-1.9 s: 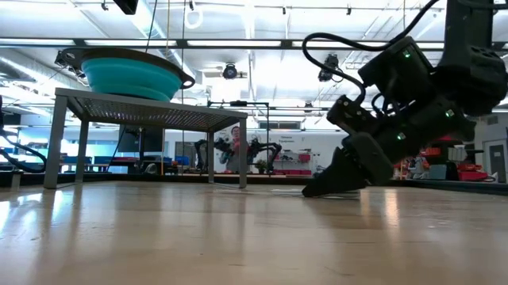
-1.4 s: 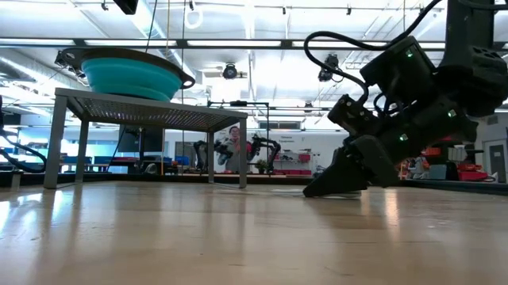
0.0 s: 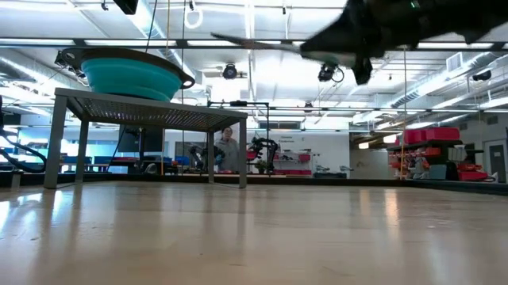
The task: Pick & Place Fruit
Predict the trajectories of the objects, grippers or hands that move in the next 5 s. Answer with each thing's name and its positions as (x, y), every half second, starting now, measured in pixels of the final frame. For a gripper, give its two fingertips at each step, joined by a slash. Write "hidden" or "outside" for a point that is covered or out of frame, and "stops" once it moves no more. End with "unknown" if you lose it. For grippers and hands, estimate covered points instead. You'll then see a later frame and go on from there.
utensil with pale green handle: (286, 49) (265, 43) (244, 37) (230, 52) (216, 79) (217, 92) (212, 93) (209, 95) (207, 97) (206, 99) (206, 106)
robot's right gripper: (301, 50)/(302, 55) (253, 23)/(255, 29) (236, 15)/(239, 21) (220, 48)/(224, 53) (214, 80)/(218, 84) (216, 89)/(219, 93) (212, 94)/(216, 98) (209, 86)/(214, 89) (202, 91)/(207, 94) (206, 96)/(210, 99) (203, 105)/(208, 108)

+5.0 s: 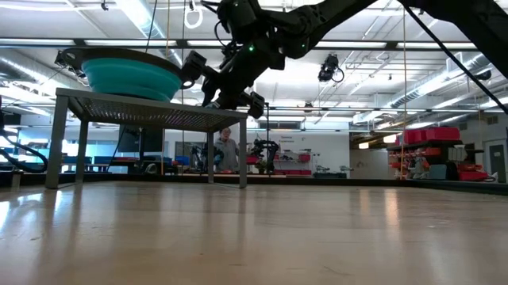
robot's right gripper: (203, 105)/(208, 108) (204, 104)/(208, 106) (206, 105)/(210, 108) (205, 105)/(211, 108) (208, 99)/(214, 102) (210, 103)/(216, 105) (207, 99)/(212, 101) (203, 99)/(208, 102) (202, 99)/(208, 101) (195, 91)/(201, 93) (193, 84)/(199, 87)

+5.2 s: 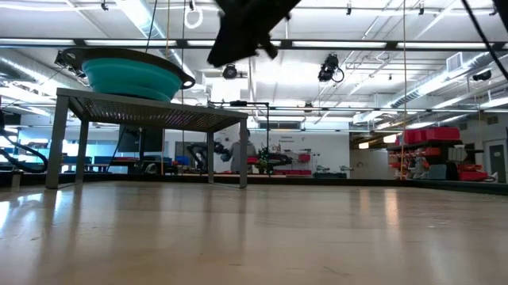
robot's right gripper: (208, 63)/(213, 66) (260, 27)/(262, 31) (318, 14)/(316, 19) (341, 2)/(339, 6) (368, 2)/(368, 2) (391, 13)/(391, 13) (407, 11)/(407, 11) (411, 29)/(411, 29) (420, 26)/(420, 26) (406, 48)/(406, 48) (401, 61)/(401, 61)

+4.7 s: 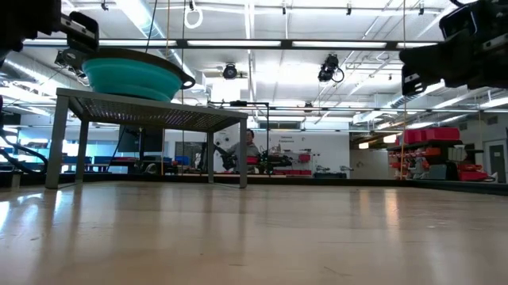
robot's left gripper: outside outside outside outside outside (71, 0)/outside (71, 1)/outside (79, 5)/(77, 4) stops
robot's right gripper: (400, 56)/(400, 56) (399, 64)/(399, 64) (398, 67)/(398, 67) (398, 67)/(398, 67) (399, 68)/(399, 68) (403, 58)/(403, 58) (405, 55)/(405, 55) (404, 46)/(404, 46) (412, 72)/(412, 72) (408, 97)/(408, 97) (402, 110)/(402, 110)

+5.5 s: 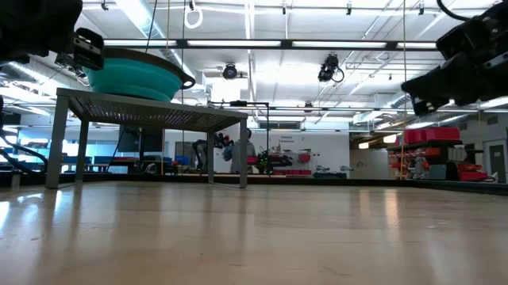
robot's left gripper: (80, 6)/(78, 5) (99, 18)/(97, 17) (113, 29)/(111, 28) stops
robot's right gripper: (402, 91)/(402, 91) (399, 79)/(399, 79) stops

